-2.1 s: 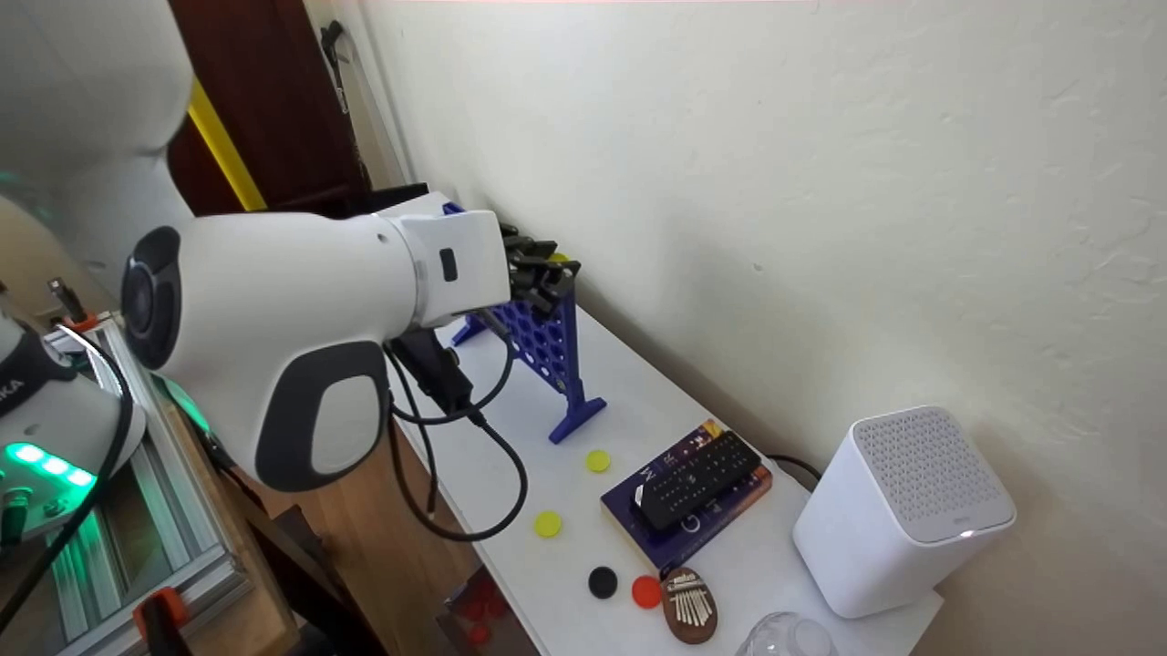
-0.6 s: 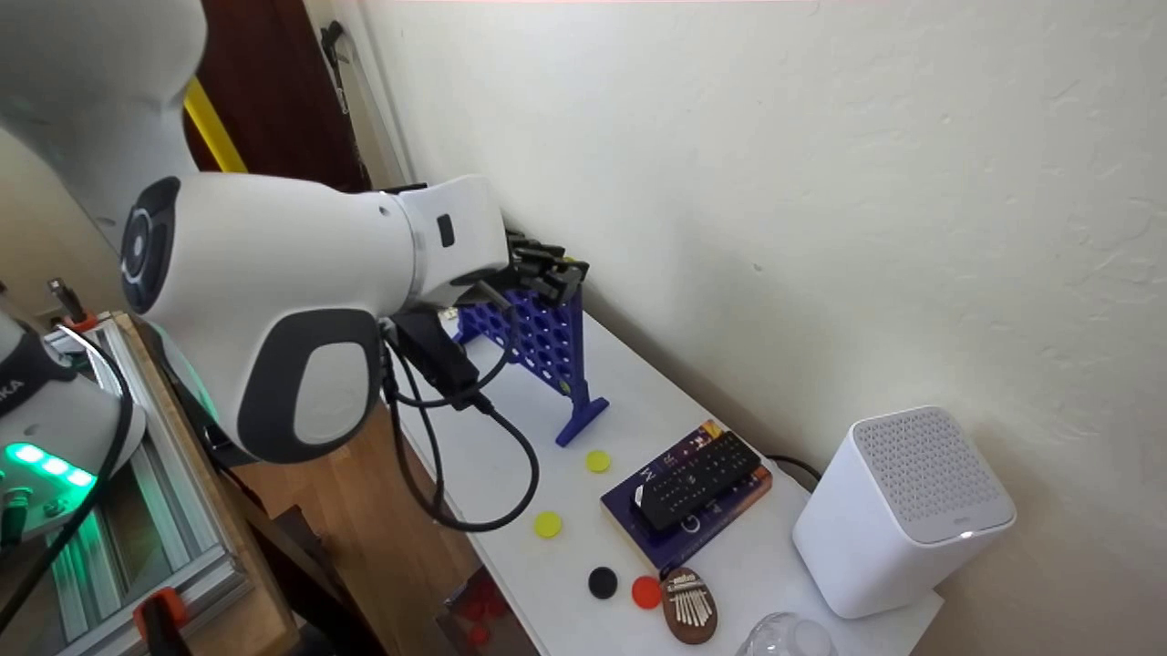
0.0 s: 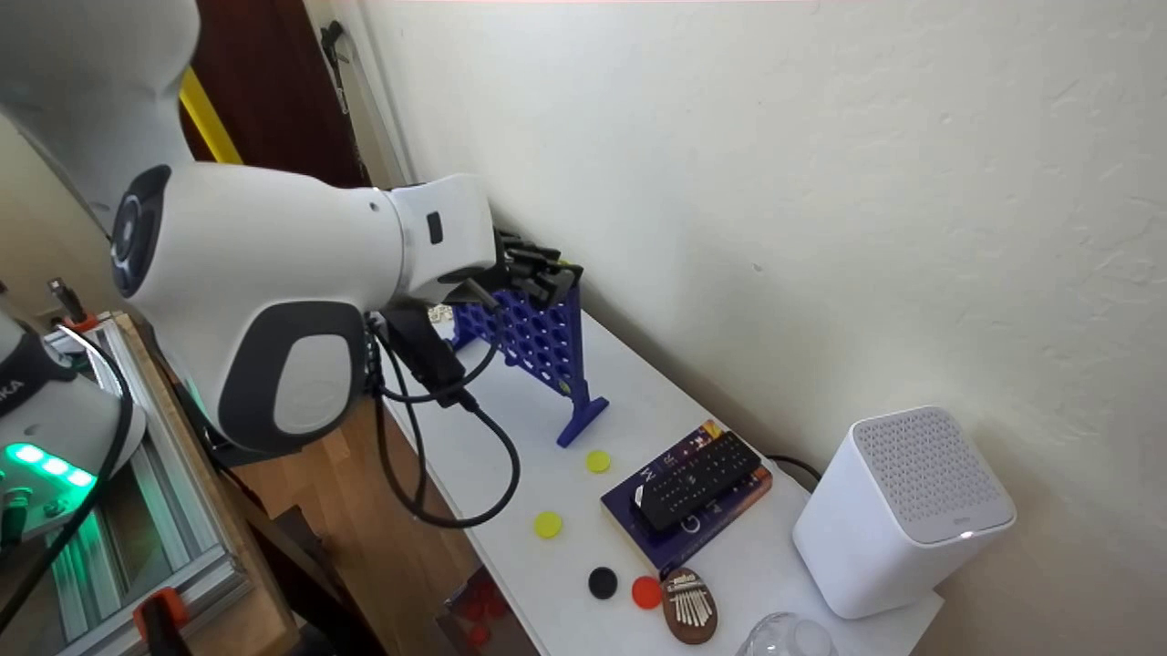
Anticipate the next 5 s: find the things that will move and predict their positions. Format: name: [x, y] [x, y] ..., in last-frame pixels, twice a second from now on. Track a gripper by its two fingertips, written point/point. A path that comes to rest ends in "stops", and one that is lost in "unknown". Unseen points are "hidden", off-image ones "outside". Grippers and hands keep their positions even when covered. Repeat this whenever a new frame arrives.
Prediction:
gripper: [573, 275]/[553, 261] [573, 275]/[554, 261] [573, 281]/[543, 260] [569, 291]/[518, 254] [570, 279]/[519, 240] [559, 278]/[509, 236] [540, 268]/[488, 225] [522, 247]/[474, 203] [510, 227]/[468, 188] [485, 224]/[448, 192] [467, 239]/[429, 208]

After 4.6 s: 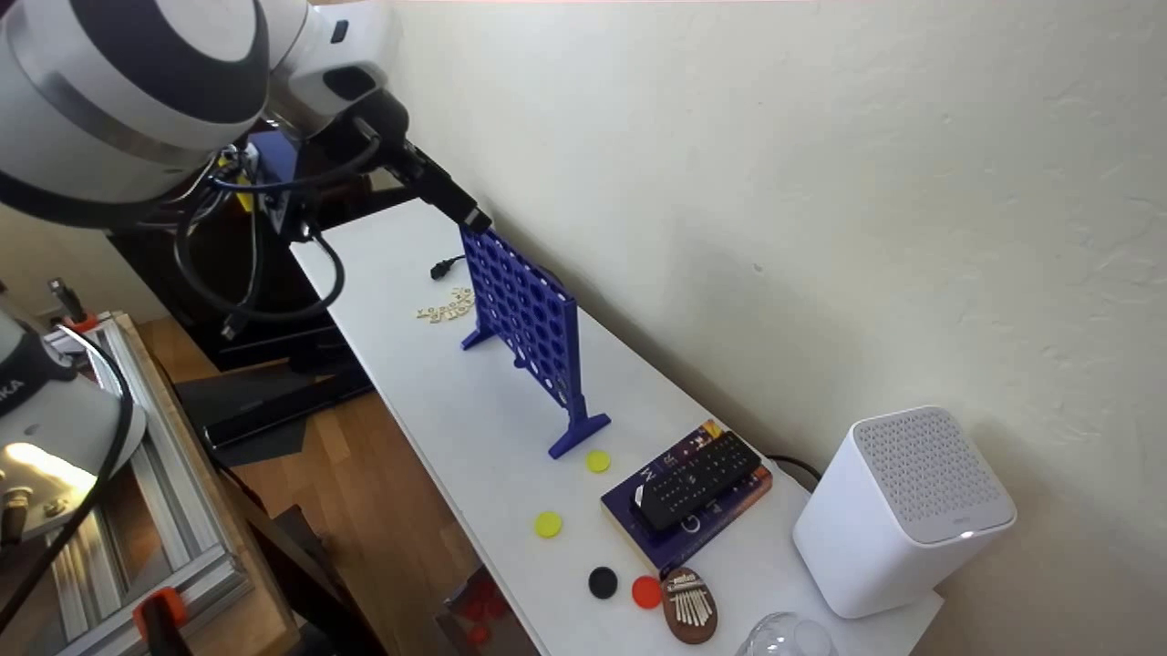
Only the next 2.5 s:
gripper: [482, 227]/[445, 196] [464, 243]/[426, 212] [453, 271]/[416, 237] [443, 276]/[405, 238] [439, 221]/[399, 187] [416, 208]/[374, 177]

